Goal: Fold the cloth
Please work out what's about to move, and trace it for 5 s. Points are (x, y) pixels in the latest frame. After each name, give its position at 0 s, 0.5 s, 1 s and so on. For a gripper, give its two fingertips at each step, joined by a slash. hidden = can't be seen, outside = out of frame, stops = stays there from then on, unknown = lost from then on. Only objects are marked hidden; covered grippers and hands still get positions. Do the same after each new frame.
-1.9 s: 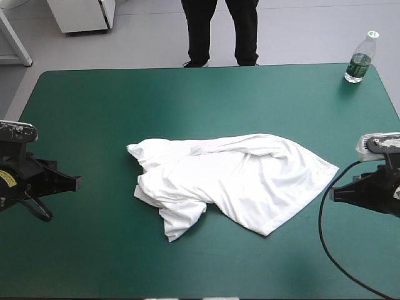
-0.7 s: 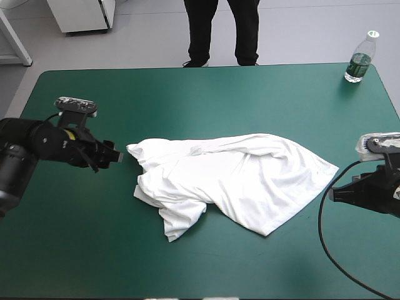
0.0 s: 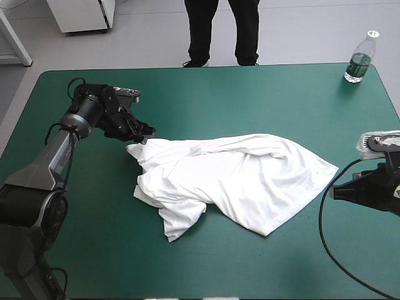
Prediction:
white T-shirt: (230, 177) (230, 177) (230, 177) (230, 177) (229, 177) (228, 177) (222, 160) (214, 137) (205, 138) (206, 154) (220, 188)
left gripper: (131, 140)/(148, 133) (141, 150)/(147, 147) (143, 152)/(147, 151) (143, 152)/(147, 151) (142, 150)/(146, 149) (140, 148)/(144, 147) (133, 115)/(136, 114) (120, 79)/(123, 77) outside outside (105, 42)/(109, 43)
right gripper: (353, 178)/(356, 176) (349, 172)/(359, 167) (330, 158)/(348, 157) (323, 162)/(345, 166) (321, 167)/(337, 171) (319, 172)/(327, 173) (328, 141)/(332, 142) (342, 104)/(346, 105) outside outside (349, 73)/(353, 73)

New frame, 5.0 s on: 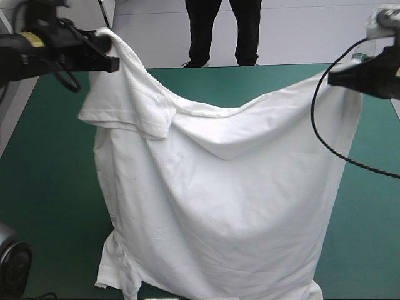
white T-shirt: (220, 187) (222, 198) (223, 204) (223, 204) (223, 204) (223, 204) (223, 204) (223, 204) (217, 202) (200, 192) (174, 178)
left gripper: (104, 41)/(108, 41) (132, 86)/(136, 85) (149, 114)/(155, 110) (145, 110)/(157, 103) (116, 125)/(127, 116) (100, 176)/(114, 169) (100, 213)/(112, 203) (102, 216)/(113, 208) (87, 207)/(93, 203) (68, 170)/(71, 169) (58, 129)/(61, 127)
right gripper: (350, 72)/(354, 73) (324, 101)/(328, 101) (305, 117)/(313, 117) (305, 110)/(323, 111) (314, 95)/(333, 97) (319, 90)/(339, 93) (321, 89)/(341, 92) (321, 89)/(341, 92) (321, 89)/(341, 92) (321, 88)/(341, 91) (321, 84)/(340, 88)

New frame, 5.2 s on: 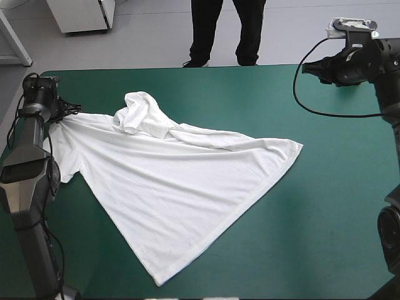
white T-shirt: (162, 172) (156, 169) (150, 166) stops
left gripper: (58, 119)/(61, 117) (54, 99)/(64, 95) (49, 78)/(66, 73) (72, 138)/(90, 129) (102, 218)/(120, 205) (124, 274)/(141, 260) (132, 273)/(144, 263) (141, 268)/(144, 265) stops
right gripper: (322, 82)/(339, 86) (322, 84)/(339, 88) (322, 87)/(338, 90) (322, 86)/(337, 90) (322, 85)/(337, 88) (322, 86)/(336, 89) (321, 86)/(335, 89) (317, 90)/(332, 93) (303, 113)/(317, 114) (289, 136)/(303, 136) (281, 150)/(291, 150)

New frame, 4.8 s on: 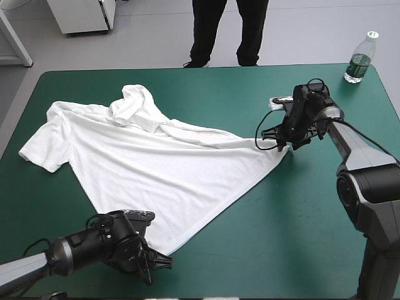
white T-shirt: (149, 166) (149, 166) (151, 159) (176, 129) (197, 119) (215, 120) (186, 118) (192, 51) (192, 73) (190, 92) (195, 121)
left gripper: (139, 268)/(143, 265) (140, 265)/(143, 263) (148, 220)/(151, 217) (112, 116)/(115, 115) outside outside outside outside (125, 6)/(129, 6) (130, 58)/(134, 57) (125, 139)/(128, 138)
right gripper: (280, 149)/(294, 149) (282, 151)/(286, 151) (282, 132)/(286, 132) (307, 67)/(311, 68) outside outside outside outside (280, 25)/(284, 26) (277, 75)/(281, 76) (287, 143)/(291, 143)

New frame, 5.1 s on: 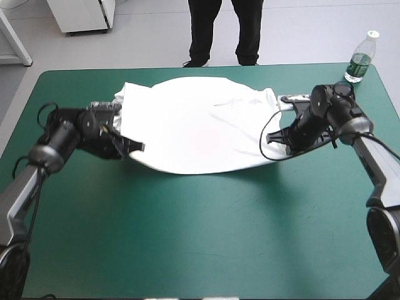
white T-shirt: (196, 125) (200, 160) (201, 178) (203, 187) stops
left gripper: (124, 149)/(127, 148) (113, 224)/(117, 222) (109, 257)/(112, 255) (104, 265)/(111, 262) (85, 229)/(105, 226) (68, 193)/(93, 196) (96, 241)/(111, 231) (105, 268)/(118, 258) (114, 271)/(124, 266) (115, 270)/(121, 267) (116, 270)/(119, 268)
right gripper: (289, 151)/(292, 151) (306, 213)/(310, 214) (306, 249)/(310, 250) (307, 260)/(313, 263) (312, 219)/(321, 219) (327, 175)/(330, 156) (328, 176)/(332, 158) (324, 183)/(327, 166) (324, 188)/(329, 175) (322, 205)/(329, 202) (319, 226)/(329, 230)

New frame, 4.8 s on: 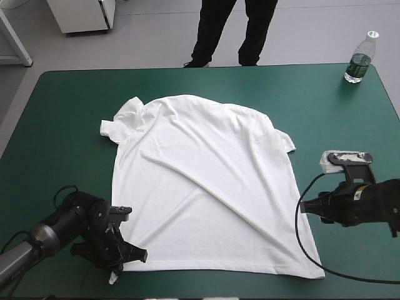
white T-shirt: (203, 187) (203, 187) (203, 187) (203, 187) (205, 180) (208, 140) (204, 106) (200, 79) (200, 59) (200, 38) (199, 61)
left gripper: (116, 270)/(119, 268) (116, 270)/(119, 268) (116, 270)/(119, 268) (116, 270)/(119, 268) (119, 239)/(122, 237) (104, 141)/(108, 140) outside outside outside outside (127, 26)/(131, 26)
right gripper: (321, 217)/(329, 220) (314, 246)/(328, 250) (313, 263)/(327, 266) (313, 268)/(320, 268) (311, 242)/(315, 244) (329, 145)/(333, 146) outside outside outside outside (285, 37)/(289, 38)

